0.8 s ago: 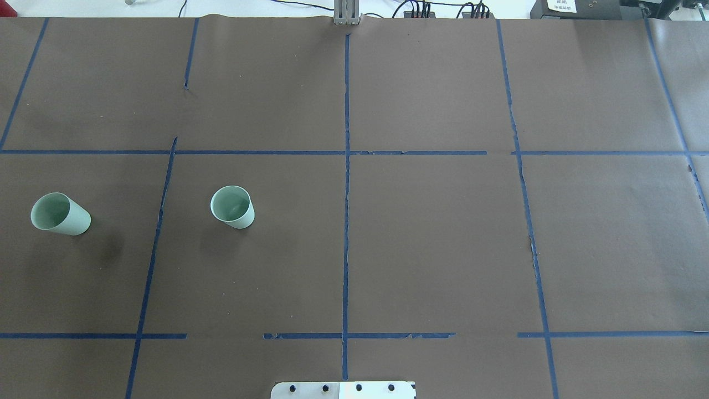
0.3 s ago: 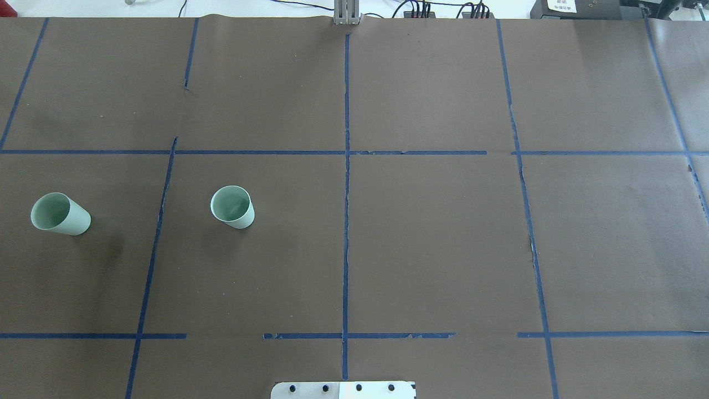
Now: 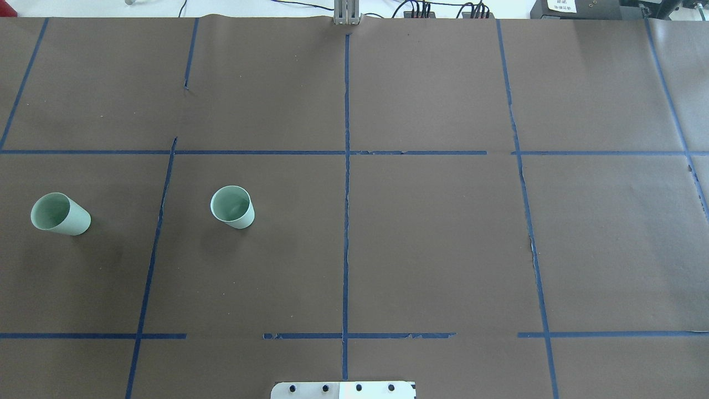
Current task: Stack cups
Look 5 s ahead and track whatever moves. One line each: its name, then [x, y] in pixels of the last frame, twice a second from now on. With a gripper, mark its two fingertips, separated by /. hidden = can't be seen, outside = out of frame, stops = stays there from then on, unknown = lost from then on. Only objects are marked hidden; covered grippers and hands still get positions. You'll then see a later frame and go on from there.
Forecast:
pale green cup: [60, 214] [60, 214] [60, 214] [60, 214] [60, 214] [61, 213] [67, 206] [71, 189] [134, 165] [200, 181] [226, 193]
robot's left gripper: outside outside outside outside/[35, 208] [15, 220]/[54, 218] [32, 220]/[60, 219] [55, 213]/[56, 212] [53, 193]/[55, 193] [113, 167]/[115, 166] [198, 194]/[199, 194] [212, 202]/[213, 201]

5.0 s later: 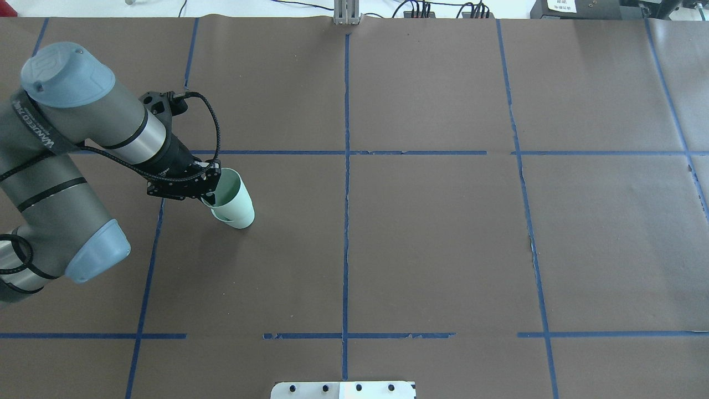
robot's left gripper: [212, 202]/[213, 201] [209, 202]/[211, 201] [206, 202]/[207, 202] [206, 202]/[207, 202] [205, 202]/[207, 201] [186, 197]/[216, 189] [136, 157]/[179, 152] [6, 110]/[51, 114] outside outside outside

